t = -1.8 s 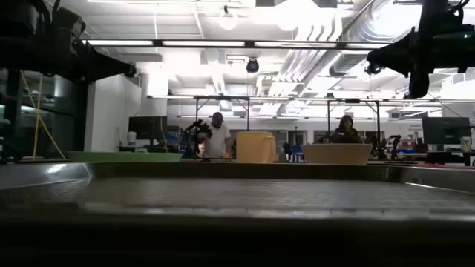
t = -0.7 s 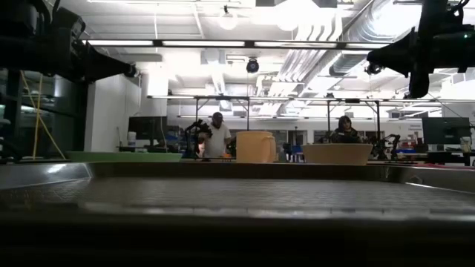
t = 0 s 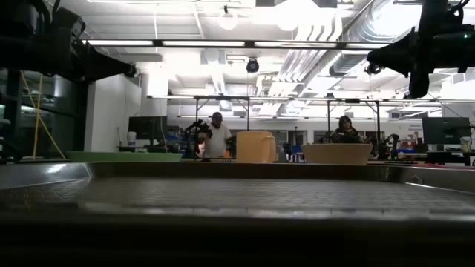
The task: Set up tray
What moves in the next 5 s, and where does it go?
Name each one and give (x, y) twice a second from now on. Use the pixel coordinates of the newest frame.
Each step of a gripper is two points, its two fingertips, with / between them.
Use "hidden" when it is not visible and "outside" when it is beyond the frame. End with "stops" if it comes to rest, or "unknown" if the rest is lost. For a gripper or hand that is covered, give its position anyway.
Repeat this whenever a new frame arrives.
robot's left gripper: (130, 69)/(129, 68) (130, 69)/(129, 68) (130, 71)/(130, 70) (129, 56)/(129, 54) (129, 66)/(129, 65) (128, 72)/(128, 71) (127, 79)/(127, 78) (125, 87)/(124, 87) (123, 93)/(122, 93) stops
robot's right gripper: (367, 55)/(367, 55) (367, 55)/(367, 55) (367, 55)/(367, 55) (369, 46)/(369, 46) (369, 29)/(369, 29) (317, 65)/(321, 68) (256, 105)/(274, 111) (255, 134)/(275, 134) (253, 145)/(274, 147) (258, 146)/(270, 147) (263, 147)/(264, 147)

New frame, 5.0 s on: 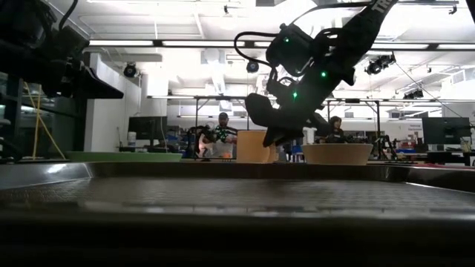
orange mug: (255, 148) (249, 141) (275, 129) (301, 117) (335, 124) (376, 144) (379, 133) (384, 128) (391, 144) stops
robot's right gripper: (263, 147)/(264, 147) (255, 133)/(257, 133) (263, 65)/(265, 66) (316, 53)/(319, 55) (350, 125)/(352, 125) (435, 154)/(439, 153) (429, 139)/(432, 139) (432, 124)/(435, 124) (428, 126)/(439, 124) (424, 104)/(432, 103) (328, 36)/(335, 40)

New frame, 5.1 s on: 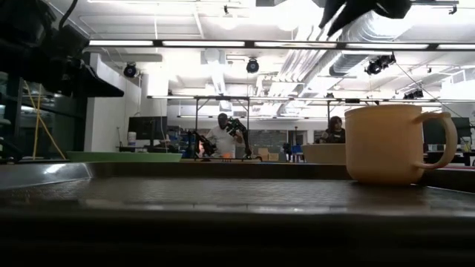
green plate: (124, 159) (124, 159) (124, 159) (124, 159) (124, 159) (125, 156) (126, 151) (128, 145) (187, 72) (201, 32) (216, 41)
robot's left gripper: (123, 94)/(122, 94) (127, 74)/(127, 73) (115, 116)/(112, 115) (131, 137)/(121, 135) (128, 155)/(120, 153) (128, 168)/(122, 166) (122, 168)/(121, 167) (119, 146)/(119, 146) (163, 61)/(163, 61) outside (66, 83)/(66, 83)
robot's right gripper: (320, 29)/(325, 33) (323, 28)/(327, 31) (374, 22)/(377, 24) (392, 8)/(398, 16) (394, 10)/(401, 17) (393, 10)/(401, 16) (392, 8)/(400, 15) (392, 8)/(399, 14) (392, 9)/(398, 14) (395, 12)/(403, 17) (396, 10)/(402, 17)

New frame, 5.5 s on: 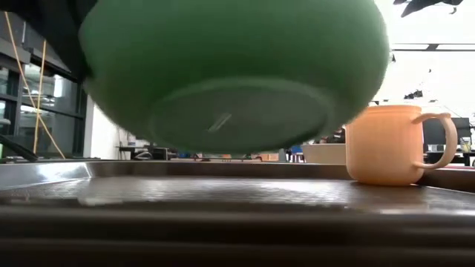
green plate: (234, 61) (298, 73) (347, 86) (354, 93) (362, 141) (364, 154) stops
robot's left gripper: (92, 72)/(91, 72) (166, 80)/(165, 80) (217, 86)/(217, 86) (235, 76)/(230, 76) (260, 84)/(219, 83) outside (176, 0)/(171, 4) (139, 40)/(131, 39) (132, 29)/(124, 27) (131, 32)/(123, 31) (128, 36)/(121, 35)
robot's right gripper: (393, 6)/(399, 15) (394, 5)/(399, 14) (394, 5)/(398, 13) (394, 5)/(398, 13) (395, 4)/(398, 13) (382, 9)/(383, 17) (338, 54)/(342, 61) (320, 105)/(325, 107) (308, 140)/(314, 140) (305, 144)/(312, 143) (306, 152)/(315, 151)

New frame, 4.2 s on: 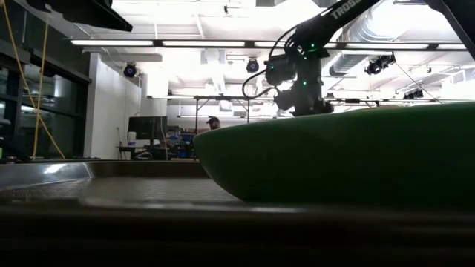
beige bowl: hidden hidden hidden hidden hidden (348, 41) (343, 26) (350, 11) (392, 19) (419, 48) (423, 79)
robot's left gripper: (132, 29)/(125, 28) (130, 33)/(123, 31) (128, 38)/(120, 37) stops
robot's right gripper: (307, 142)/(313, 141) (303, 147)/(311, 146) (309, 157)/(318, 156) (318, 159)/(318, 158) (322, 129)/(322, 129) (327, 46)/(327, 46) outside outside outside outside outside

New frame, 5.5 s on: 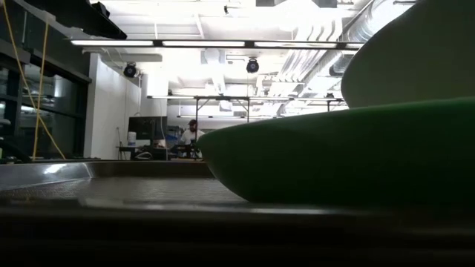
beige bowl: (442, 82) (434, 96) stops
robot's left gripper: (126, 38)/(119, 34) (124, 43)/(116, 39) (123, 44)/(115, 40) (123, 44)/(115, 41) (123, 44)/(115, 41) (124, 45)/(116, 43) (124, 45)/(117, 43) (123, 45)/(116, 43) (119, 51)/(111, 49) stops
robot's right gripper: outside outside outside (336, 34)/(353, 38) (358, 130)/(381, 131) (373, 163)/(397, 165) (372, 179)/(394, 179) (376, 188)/(398, 186) (384, 188)/(397, 186) (389, 191)/(401, 190) (397, 190)/(398, 190)

